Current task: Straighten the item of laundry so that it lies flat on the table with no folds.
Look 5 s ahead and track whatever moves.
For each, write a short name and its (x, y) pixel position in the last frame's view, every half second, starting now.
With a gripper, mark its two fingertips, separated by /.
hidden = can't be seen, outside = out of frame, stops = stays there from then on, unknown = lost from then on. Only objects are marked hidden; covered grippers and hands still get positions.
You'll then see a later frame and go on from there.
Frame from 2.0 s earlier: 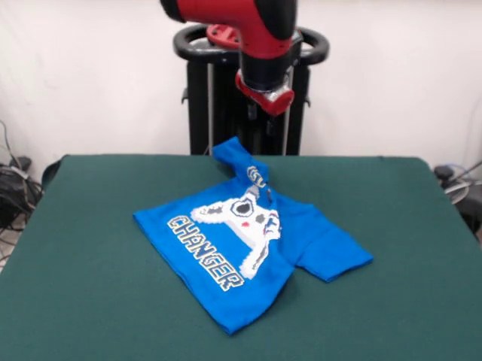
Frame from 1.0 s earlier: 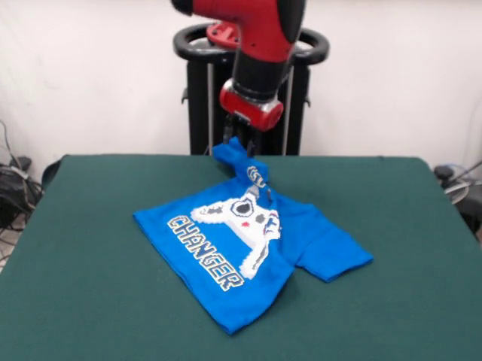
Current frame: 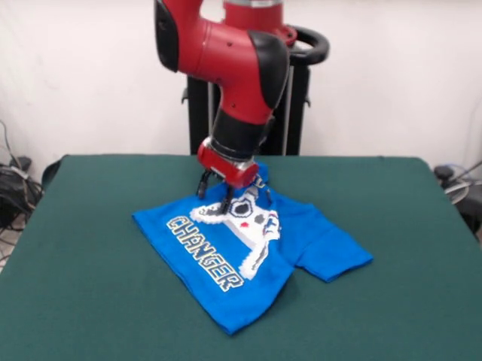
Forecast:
blue printed t-shirt: (246, 238) (240, 240) (225, 246) (201, 248) (186, 247) (186, 247) (193, 249) stops
gripper: (218, 208)/(202, 197) (209, 208)/(194, 196) (178, 216)/(164, 202) (148, 224)/(134, 209) (130, 223)/(118, 209) (140, 223)/(130, 209) (177, 229)/(165, 216) (201, 216)/(188, 202) (225, 204)/(209, 190) (246, 209)/(229, 196) (252, 240)/(234, 227)

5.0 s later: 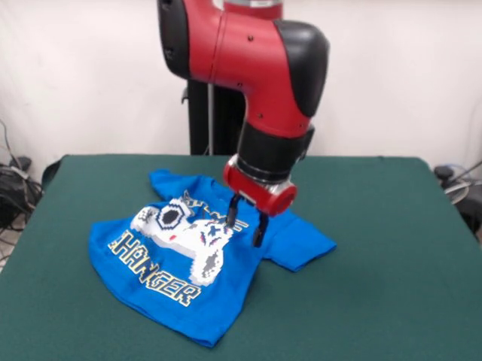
blue printed t-shirt: (196, 250) (196, 250) (195, 252) (194, 253) (194, 253) (194, 254) (194, 256) (192, 263) (192, 272) stops
gripper: (252, 240)/(234, 227) (205, 275)/(187, 260) (175, 296)/(157, 282) (176, 298)/(157, 284) (176, 299)/(158, 287) (179, 300)/(157, 290) (179, 304)/(155, 295) (184, 316)/(158, 307) (192, 332)/(165, 322) (196, 336)/(169, 326) (197, 333)/(171, 322)

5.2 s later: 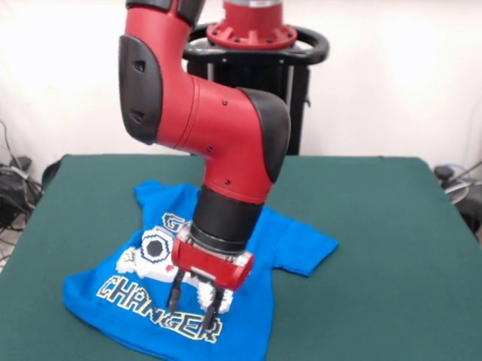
gripper: (202, 324)/(177, 313) (224, 292)/(200, 280) (240, 271)/(217, 260) (254, 261)/(231, 251) (260, 242)/(239, 233) (267, 228)/(247, 220) (267, 228)/(247, 220) (268, 228)/(249, 219) (269, 229)/(254, 217) (270, 229)/(257, 216) (271, 229)/(260, 217)

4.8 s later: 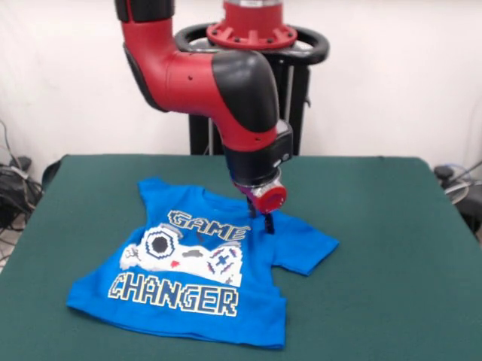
blue printed t-shirt: (195, 269) (196, 269) (198, 267) (212, 262) (250, 253) (310, 237) (346, 226) (361, 222) (365, 221) stops
gripper: (271, 229)/(260, 217) (272, 229)/(262, 217) (277, 231)/(269, 217) (303, 234)/(297, 218) (367, 230)/(357, 216) (421, 207)/(409, 194) (446, 189)/(432, 177) (435, 185)/(417, 175) (382, 188)/(363, 178) (326, 201)/(309, 188) (281, 228)/(266, 212)

